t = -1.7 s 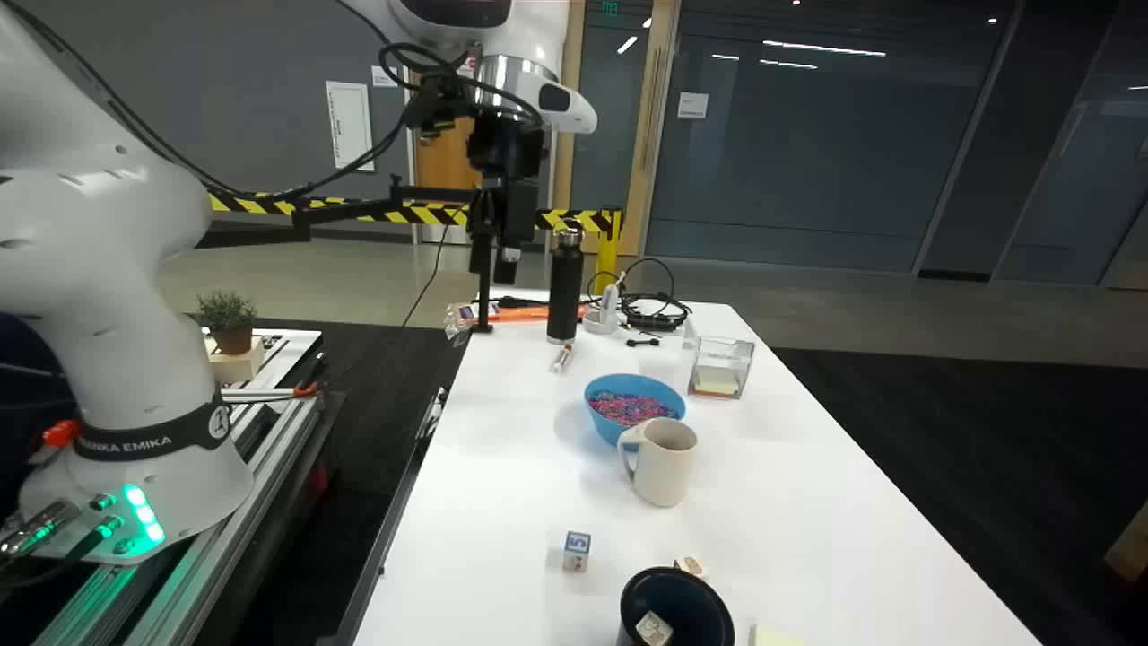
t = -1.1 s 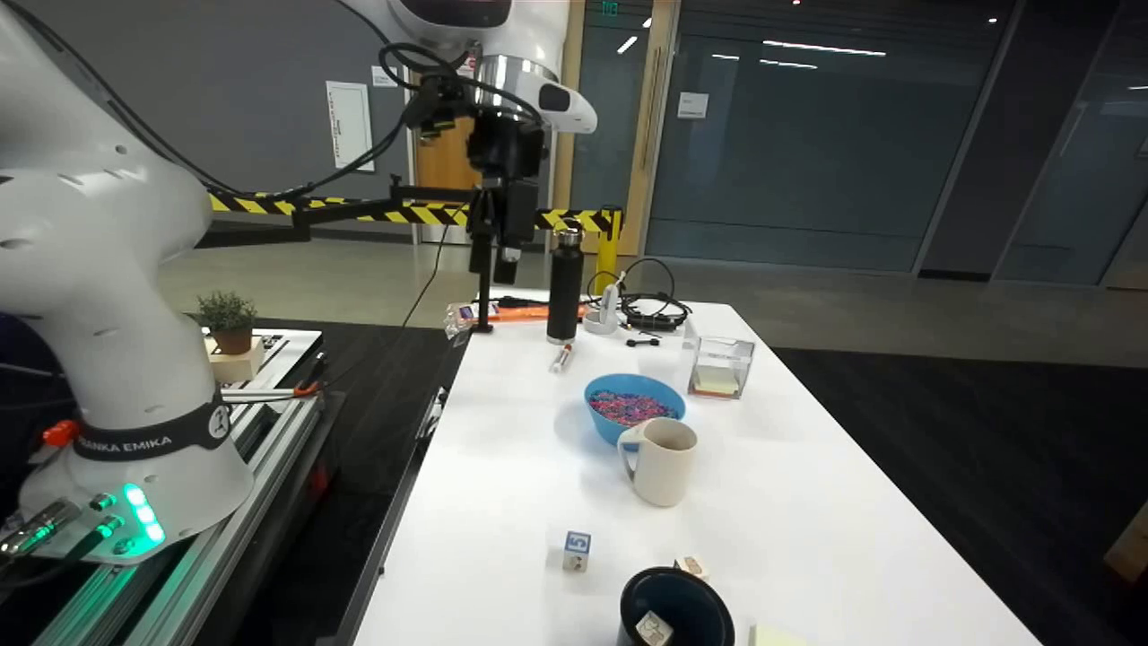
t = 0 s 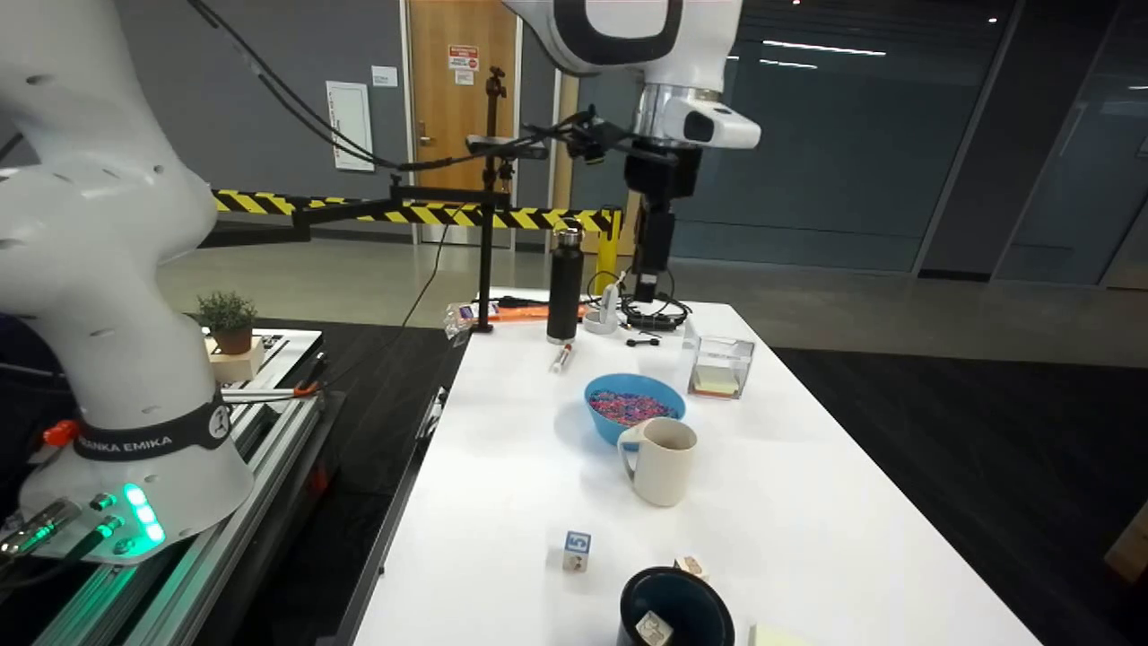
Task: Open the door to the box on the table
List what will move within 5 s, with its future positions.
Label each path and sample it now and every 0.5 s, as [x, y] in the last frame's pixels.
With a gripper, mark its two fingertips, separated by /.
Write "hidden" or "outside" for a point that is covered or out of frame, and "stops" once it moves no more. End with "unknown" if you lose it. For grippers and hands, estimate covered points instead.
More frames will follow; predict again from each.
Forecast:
gripper: [644, 301]/[641, 277] [693, 299]/[684, 276] [705, 305]/[695, 282] [708, 341]/[696, 316] [730, 363]/[711, 337] [740, 356]/[718, 331] [743, 355]/[720, 331] [742, 365]/[715, 341] [744, 383]/[720, 358] [741, 369]/[720, 345] [749, 361]/[730, 338]

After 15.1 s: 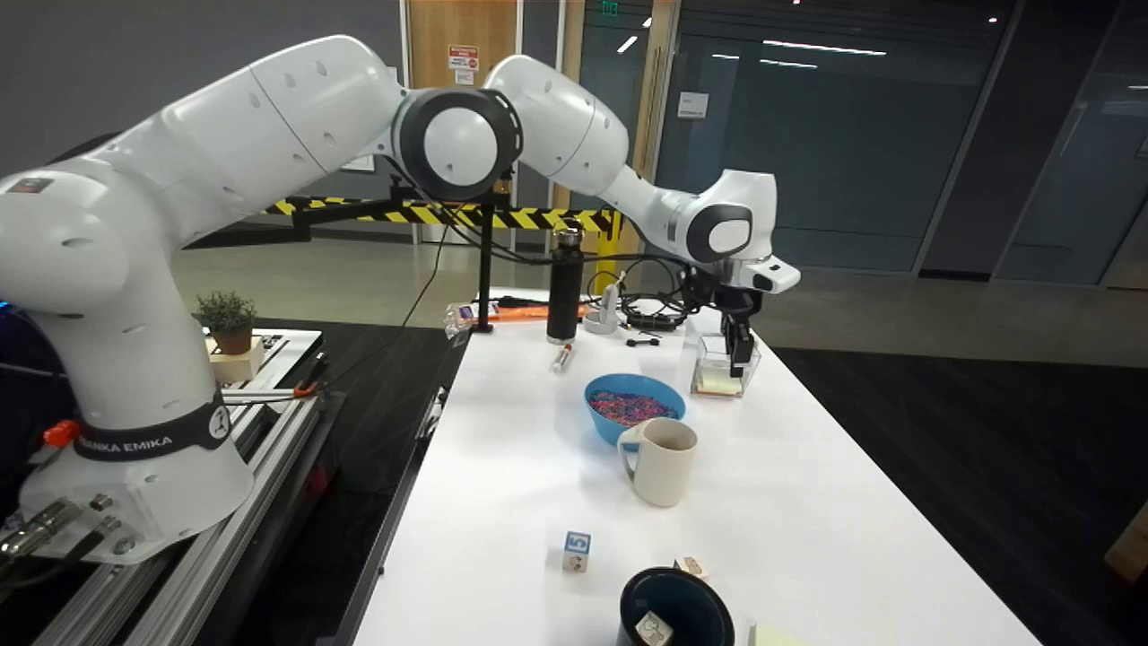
gripper: [737, 376]/[732, 364] [738, 385]/[730, 364] [740, 385]/[730, 362] [741, 393]/[730, 369] [737, 408]/[726, 384] [733, 415]/[722, 391] [736, 414]/[725, 390] [745, 384]/[733, 362] [748, 337]/[736, 319] [741, 311]/[729, 295] [739, 313]/[726, 296]

